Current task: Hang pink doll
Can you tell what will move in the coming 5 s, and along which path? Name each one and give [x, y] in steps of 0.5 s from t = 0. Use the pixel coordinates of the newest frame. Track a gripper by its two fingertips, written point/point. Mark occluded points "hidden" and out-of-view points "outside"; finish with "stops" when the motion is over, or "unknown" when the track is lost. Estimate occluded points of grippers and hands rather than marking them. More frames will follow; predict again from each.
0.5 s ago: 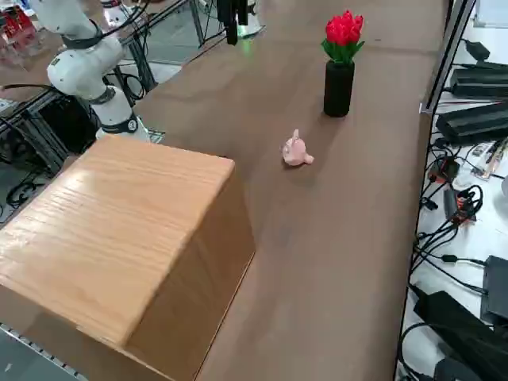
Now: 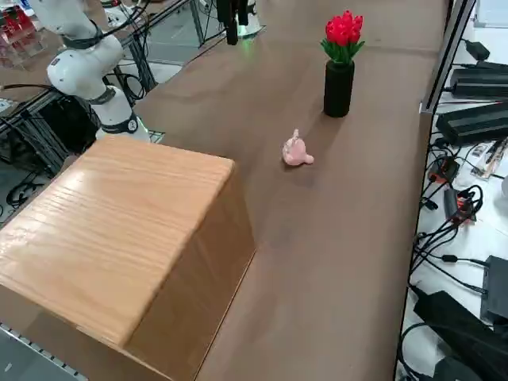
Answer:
pink plush doll: [296, 152] [296, 152] [296, 152] [296, 152] [296, 152] [296, 152] [296, 152] [296, 152] [295, 151] [294, 149] [276, 144]
gripper: [232, 44]/[244, 26] [227, 58]/[239, 39] [230, 86]/[252, 74] [258, 93]/[285, 91] [270, 114]/[297, 116] [273, 134]/[298, 137] [279, 136]/[304, 137] [283, 142]/[304, 143] [291, 146]/[296, 146] [292, 143]/[293, 143] [283, 127]/[284, 128]

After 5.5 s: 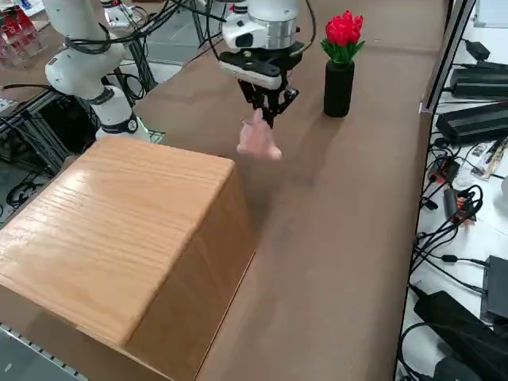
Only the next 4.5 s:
pink plush doll: [258, 140] [249, 145] [244, 152] [240, 159] [238, 167] [240, 173] [242, 179] stops
gripper: [265, 127]/[267, 128] [254, 130]/[255, 131] [252, 140]/[253, 141] [245, 148]/[246, 148] [245, 150]/[246, 151] [241, 148]/[254, 151] [231, 125]/[267, 129] [225, 103]/[261, 92] [247, 83]/[268, 65] [245, 53]/[259, 36]

